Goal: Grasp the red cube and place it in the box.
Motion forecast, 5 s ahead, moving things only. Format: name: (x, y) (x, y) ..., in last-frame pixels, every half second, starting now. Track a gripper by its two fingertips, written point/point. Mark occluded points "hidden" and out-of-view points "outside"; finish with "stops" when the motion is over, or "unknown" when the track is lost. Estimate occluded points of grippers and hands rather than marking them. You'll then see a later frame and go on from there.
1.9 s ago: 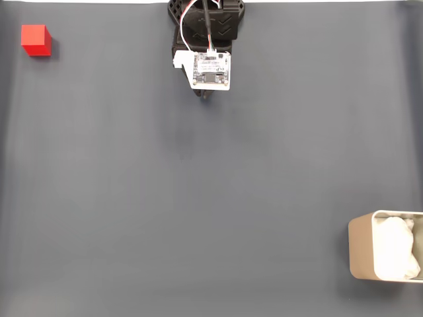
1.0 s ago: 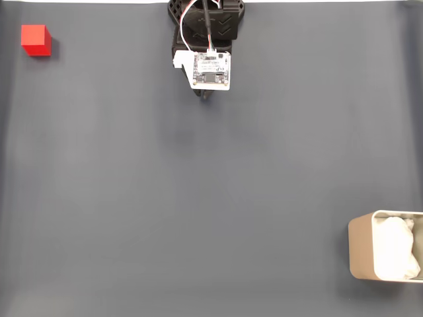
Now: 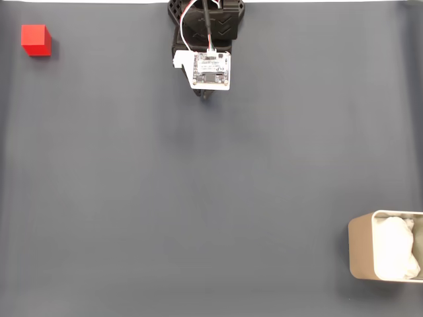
black gripper: (199, 96)/(205, 98) (199, 96)/(205, 98) (198, 98)/(204, 101) (203, 124)/(212, 125) (205, 132)/(215, 133) (191, 134)/(200, 136) (148, 124)/(157, 128) (70, 96)/(75, 103) (52, 62)/(55, 66) (33, 28)/(35, 30) outside

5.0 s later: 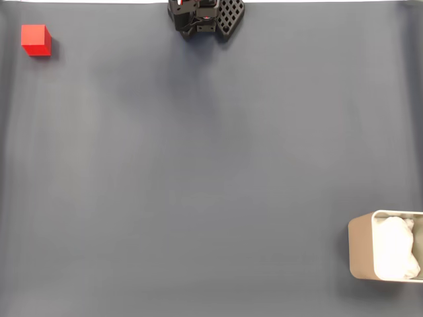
black gripper: outside (28, 0)/(32, 11) (30, 0)/(31, 30) (31, 0)/(27, 44) (32, 0)/(21, 54) (33, 2)/(19, 55) (37, 7)/(25, 56) (44, 15)/(35, 61) (45, 23)/(37, 67) (43, 29)/(36, 72) (41, 35)/(34, 75)

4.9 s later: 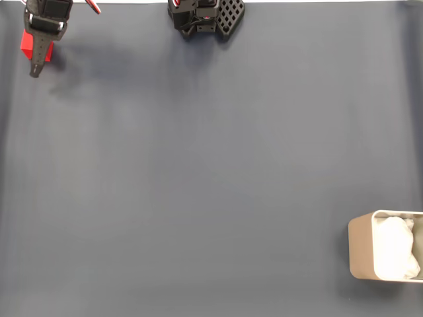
red cube: (37, 46) (37, 46) (36, 47) (37, 47) (38, 50) (30, 87) (41, 132) (97, 179) (179, 200) (258, 200) (324, 206)
black gripper: (42, 35)/(34, 76) (40, 36)/(31, 71) (40, 36)/(30, 62) (40, 37)/(32, 60) (40, 39)/(33, 61) (27, 78)/(31, 101) (33, 122)/(49, 146) (84, 171)/(113, 188) (163, 197)/(197, 203) (243, 200)/(278, 198) (310, 209)/(344, 199)

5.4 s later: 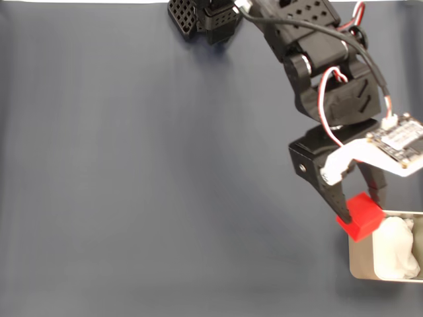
red cube: (360, 217) (389, 227) (412, 230) (415, 233) (412, 235) (408, 237) (395, 238) (381, 239) stops
black gripper: (348, 222)/(380, 208) (377, 233)/(408, 219) (403, 237)/(421, 221) (406, 240)/(422, 223) (404, 242)/(422, 226) (403, 245)/(422, 228) (406, 251)/(422, 230) (410, 257)/(422, 232) (411, 257)/(422, 233) (345, 267)/(356, 253) (253, 266)/(262, 265)

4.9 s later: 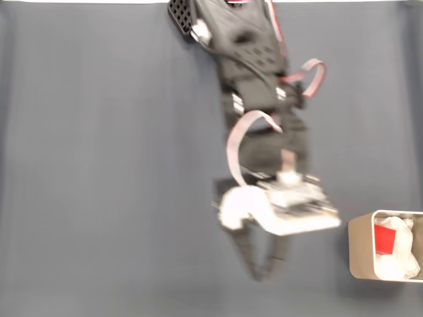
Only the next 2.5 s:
black gripper: (257, 279)/(266, 278) (238, 215)/(246, 215) (220, 150)/(226, 152) (205, 99)/(210, 101) stops

